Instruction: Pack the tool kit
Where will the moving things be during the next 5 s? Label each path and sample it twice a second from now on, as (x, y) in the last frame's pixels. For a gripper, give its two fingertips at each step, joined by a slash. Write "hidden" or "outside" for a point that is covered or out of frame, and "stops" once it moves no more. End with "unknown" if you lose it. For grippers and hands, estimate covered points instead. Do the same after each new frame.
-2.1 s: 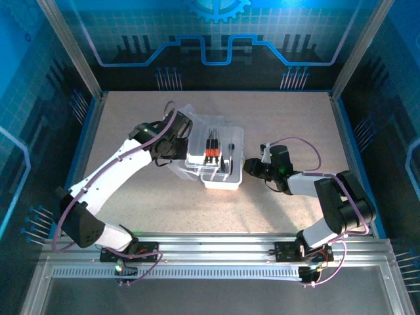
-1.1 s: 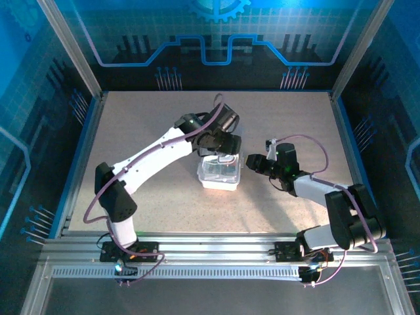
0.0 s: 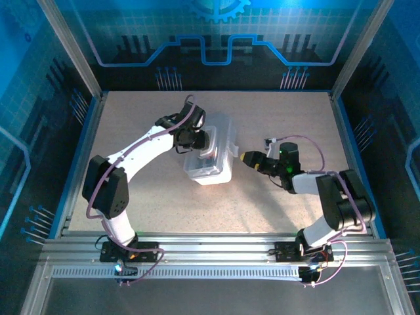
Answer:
left gripper: (204, 138)/(206, 142) (204, 136)/(206, 141) (206, 137)/(208, 142) (208, 138)/(210, 142) (216, 141)/(218, 146) stops
right gripper: (241, 158)/(242, 155) (232, 151)/(234, 148) (233, 147)/(234, 144) (233, 143)/(234, 140) (236, 146)/(238, 143) stops

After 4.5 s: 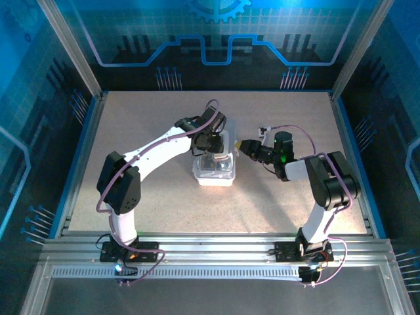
left gripper: (217, 142)/(219, 146) (217, 142)/(219, 146) (217, 142)/(219, 146) (216, 142)/(217, 146) (211, 141)/(213, 146) (210, 140)/(214, 146) (204, 135)/(219, 148) (201, 135)/(220, 148) (201, 133)/(219, 147) (197, 131)/(214, 146) (196, 130)/(213, 144)

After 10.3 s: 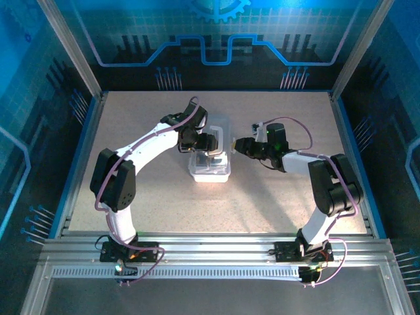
clear plastic toolbox: (211, 148) (211, 148) (211, 148) (211, 148) (211, 148) (211, 148) (216, 149) (222, 151) stops
left gripper: (199, 129)/(217, 144) (199, 129)/(217, 144) (199, 129)/(217, 144) (199, 129)/(217, 144) (199, 129)/(217, 144) (199, 129)/(217, 144) (198, 125)/(220, 140) (196, 119)/(224, 135) (151, 156)/(187, 157) (125, 154)/(160, 152) (127, 153)/(158, 152)
right gripper: (232, 146)/(234, 142) (232, 145)/(234, 141) (232, 144)/(234, 140) (237, 150)/(239, 147) (236, 151)/(237, 148) (233, 150)/(235, 147) (249, 147)/(254, 142) (268, 143)/(278, 136) (272, 157)/(295, 155) (261, 162)/(287, 150) (265, 159)/(292, 149)

